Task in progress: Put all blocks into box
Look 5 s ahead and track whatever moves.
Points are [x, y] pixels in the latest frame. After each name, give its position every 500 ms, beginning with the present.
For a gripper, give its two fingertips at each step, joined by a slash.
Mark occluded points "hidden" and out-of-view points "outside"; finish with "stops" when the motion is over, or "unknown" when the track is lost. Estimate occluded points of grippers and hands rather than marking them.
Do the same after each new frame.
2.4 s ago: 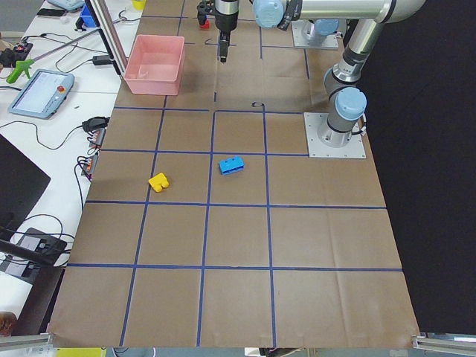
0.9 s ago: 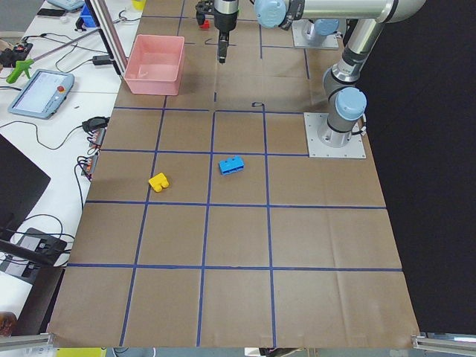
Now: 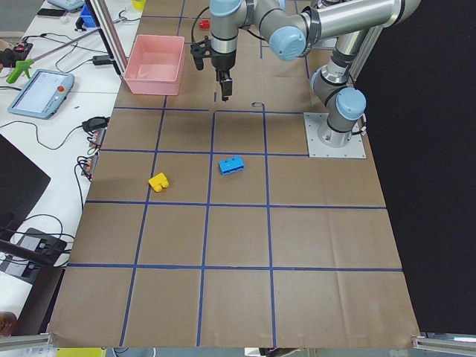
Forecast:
robot's left gripper: [224, 99]/[219, 81] [228, 124]/[225, 104] [234, 137]/[225, 118] [232, 151]/[222, 134] [232, 165]/[222, 148] [229, 173]/[220, 156] [229, 175]/[219, 159] [229, 176]/[220, 161] [232, 176]/[223, 161] stops
robot's right gripper: outside outside outside outside [235, 2]/outside [235, 7]/outside [235, 11]/[236, 3] stops

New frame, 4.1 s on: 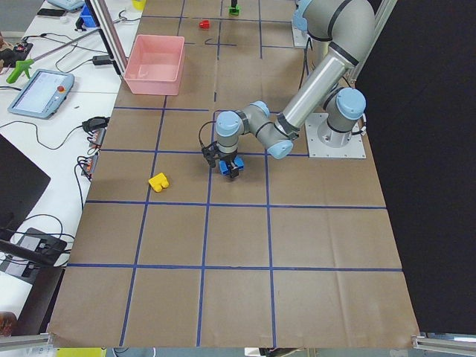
blue block: [231, 165] [230, 164] [228, 163] [222, 155] [201, 125] [181, 95] [167, 70] [161, 55] [162, 57] [163, 59] [161, 67]
robot's left gripper: [232, 176]/[223, 161] [232, 176]/[223, 161] [230, 173]/[224, 162] [222, 169]/[216, 158] [201, 146]/[197, 133] [178, 105]/[179, 94] [157, 75]/[161, 65] [156, 60]/[160, 52] [159, 63]/[161, 55] [156, 64]/[159, 54] [150, 60]/[153, 47]
robot's right gripper: [234, 12]/[236, 4] [234, 12]/[235, 4] [235, 13]/[236, 6] [235, 13]/[236, 7] [232, 9]/[234, 3] outside outside outside outside outside outside

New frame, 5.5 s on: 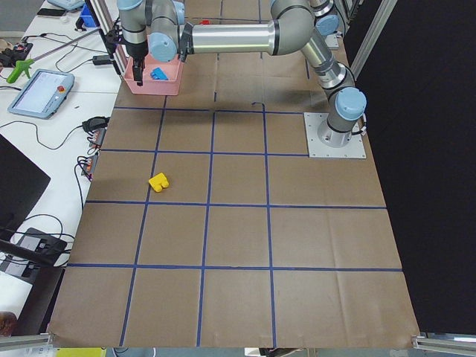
yellow block: [158, 182] [158, 182] [158, 182] [158, 182] [158, 182] [158, 182] [158, 182] [158, 182] [159, 183] [159, 184] [155, 170]
green block: hidden [161, 36] [161, 46] [169, 57] [172, 61] [171, 59] [171, 59] [171, 59] [171, 59] [171, 59] hidden
robot's left gripper: [141, 83]/[143, 67] [149, 141]/[145, 123] [158, 173]/[152, 153] [162, 185]/[150, 168] [163, 184]/[150, 169] [161, 185]/[149, 170] [160, 189]/[149, 173] [168, 189]/[157, 175] [169, 191]/[157, 176] [168, 191]/[158, 179] [167, 190]/[159, 180]
robot's right gripper: [172, 7]/[173, 4] [163, 39]/[162, 35] [164, 51]/[161, 46] [160, 53]/[157, 47] [161, 46]/[155, 38] [171, 16]/[166, 6] outside [195, 0]/outside [203, 13]/[202, 4] [208, 22]/[207, 14] [207, 27]/[206, 19]

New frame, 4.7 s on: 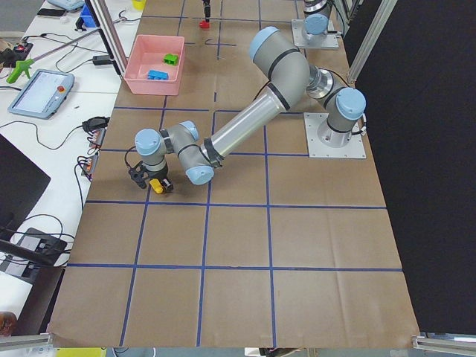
yellow block: [159, 184] [153, 164] [146, 145] [140, 125] [142, 101] [146, 77] [149, 57] [150, 67] [151, 72] stops
red block: [205, 25] [204, 23] [203, 22] [202, 20] hidden hidden hidden hidden hidden [164, 34] [161, 61]
robot's left gripper: [168, 190]/[160, 180] [166, 190]/[159, 180] [158, 181]/[150, 170] [146, 138]/[142, 127] [145, 88]/[146, 77] [148, 62]/[150, 52] [151, 65]/[153, 56] [149, 64]/[151, 50] [152, 59]/[155, 45] [186, 66]/[186, 52] [216, 67]/[215, 55]
robot's right gripper: [208, 24]/[207, 16] [207, 28]/[206, 20] [207, 28]/[206, 22] [205, 25]/[204, 21] [202, 7]/[201, 4] outside outside [191, 7]/[191, 4] [179, 17]/[180, 15] [165, 40]/[167, 37] [161, 53]/[163, 50]

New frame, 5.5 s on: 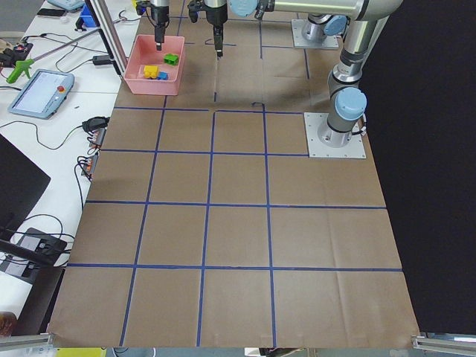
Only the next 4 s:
robot's right gripper: [161, 49]/[163, 42] [170, 22]/[170, 14] outside outside outside stops

